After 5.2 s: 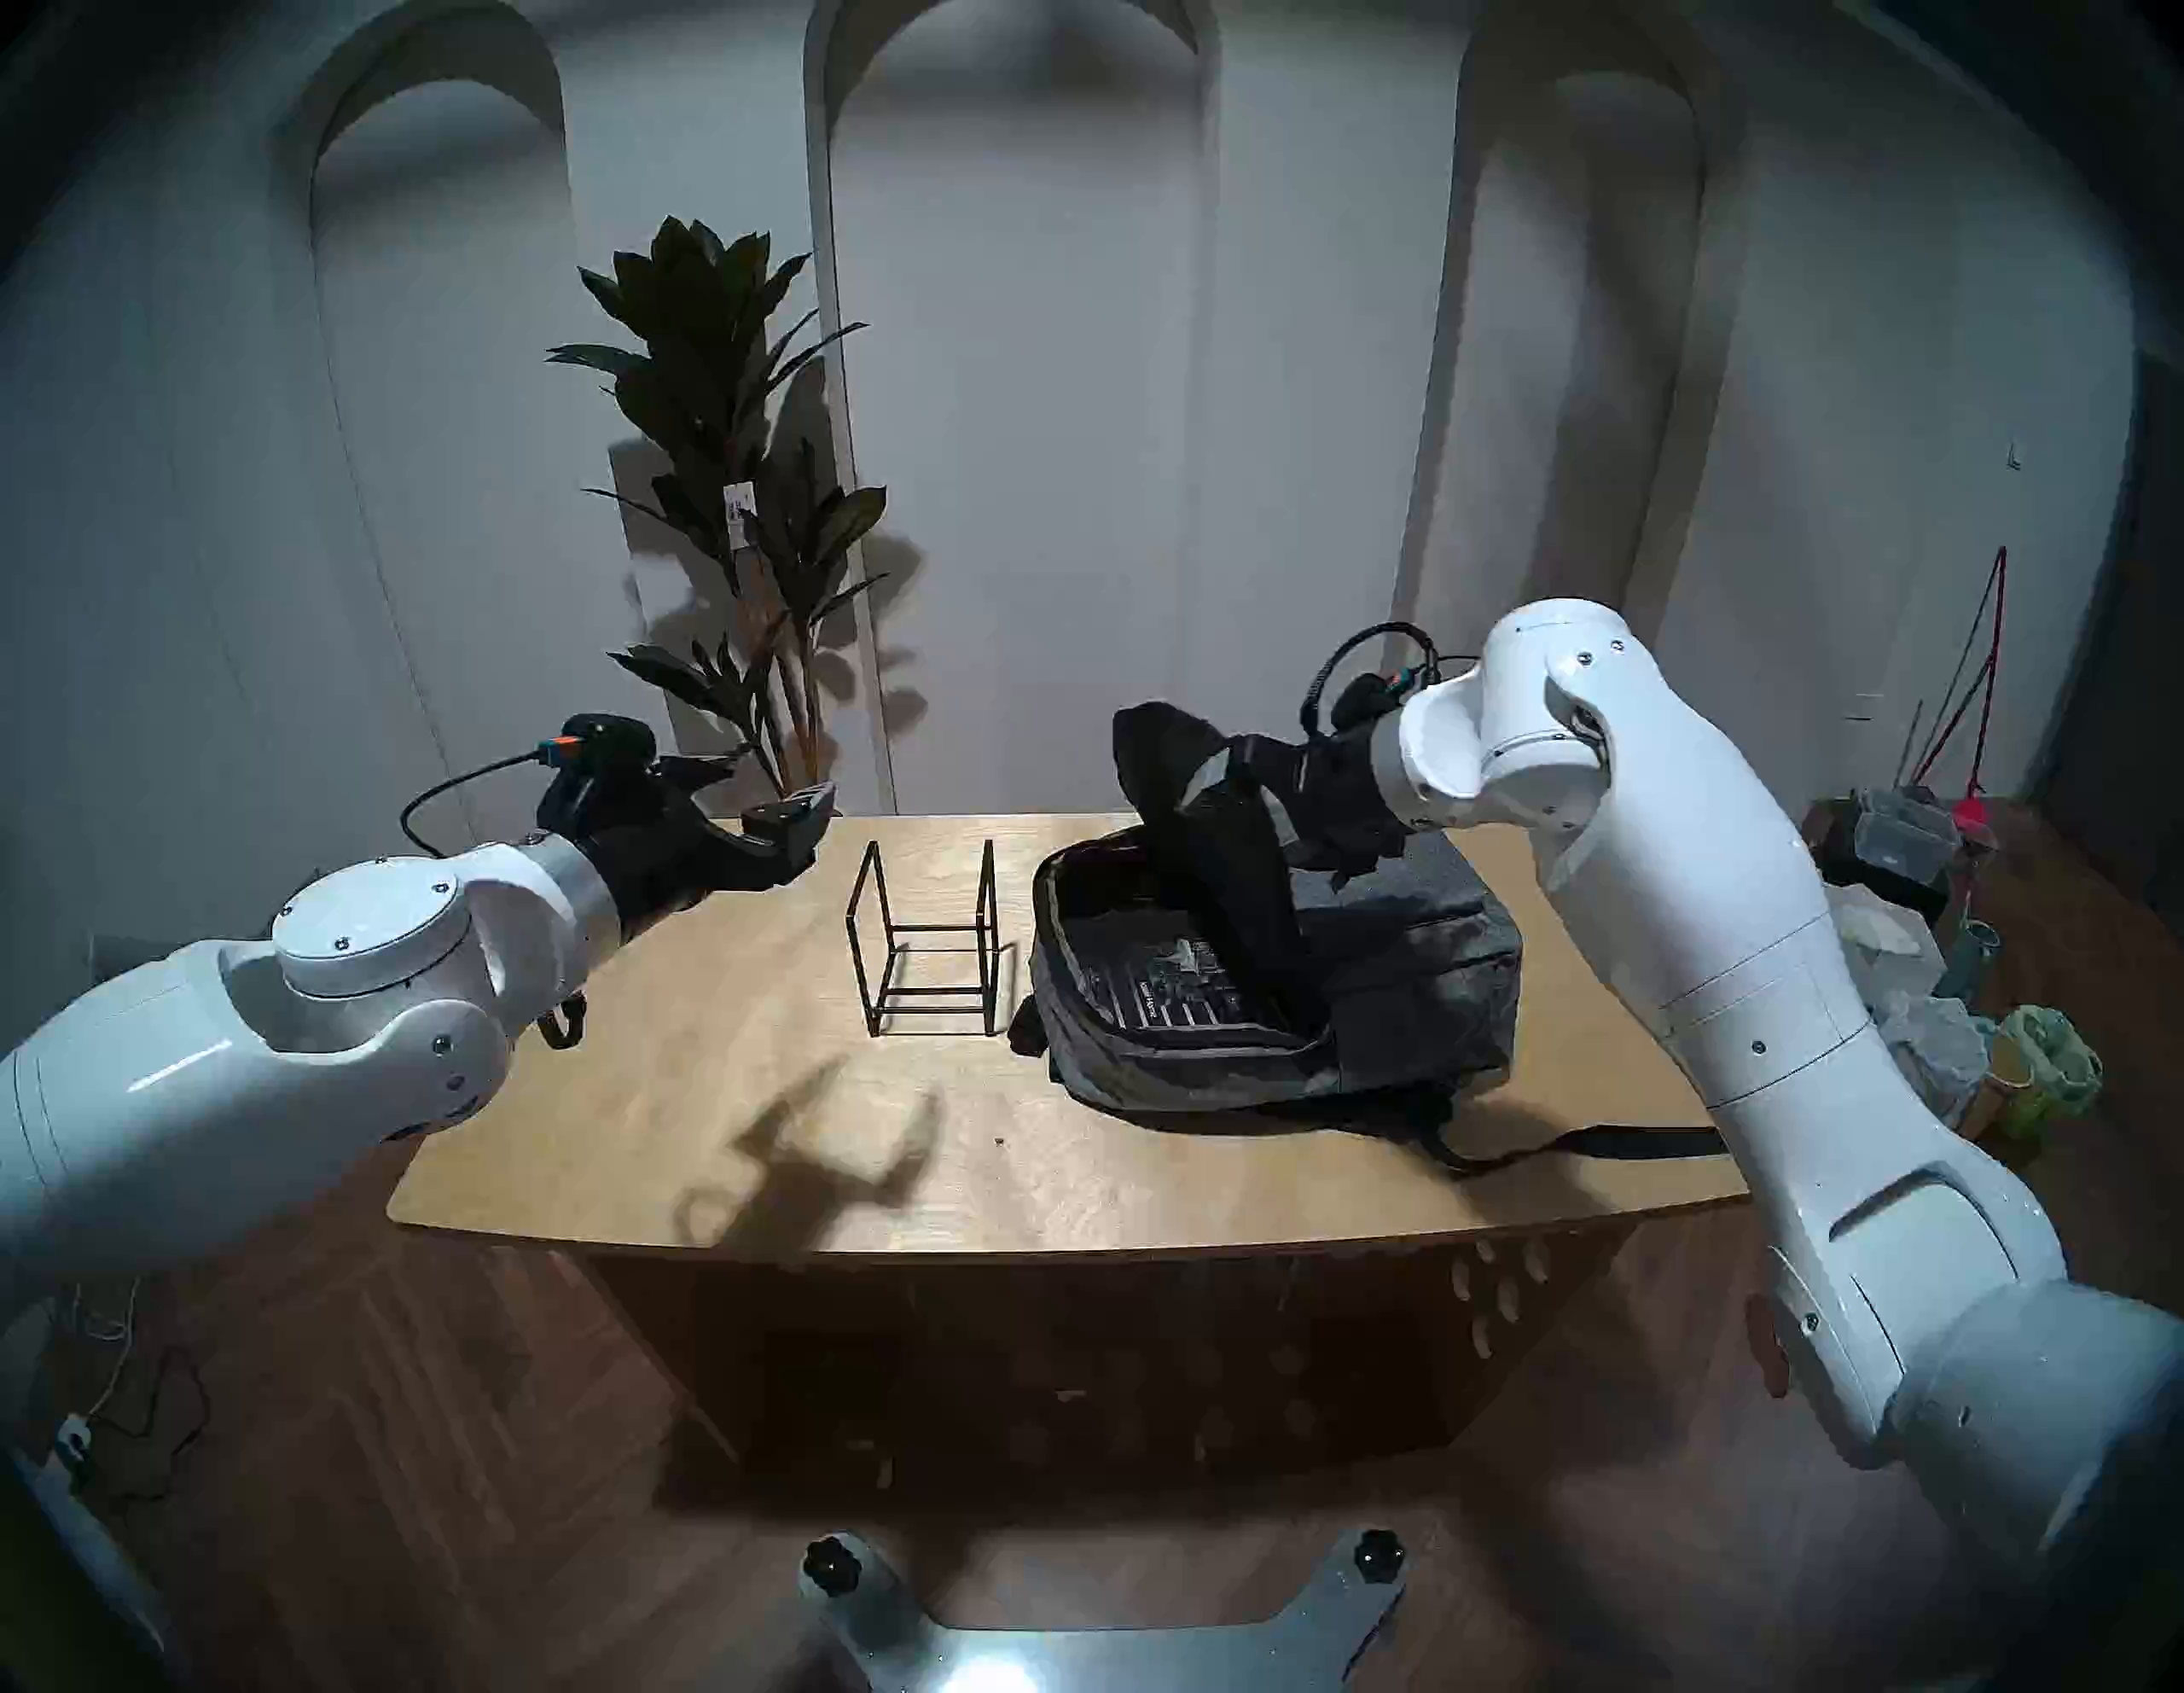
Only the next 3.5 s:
robot's left gripper: (714, 766)/(813, 789) (628, 760)/(729, 773) (560, 685)/(663, 686) (574, 678)/(676, 677) (613, 674)/(712, 669) (656, 671)/(751, 666) (688, 669)/(783, 665) (706, 683)/(800, 681)
robot's right gripper: (1216, 844)/(1192, 831) (1121, 867)/(1033, 838) (1181, 777)/(1082, 763) (1241, 790)/(1144, 770) (1232, 763)/(1143, 739) (1202, 733)/(1116, 721) (1218, 701)/(1134, 692) (1278, 747)/(1196, 732)

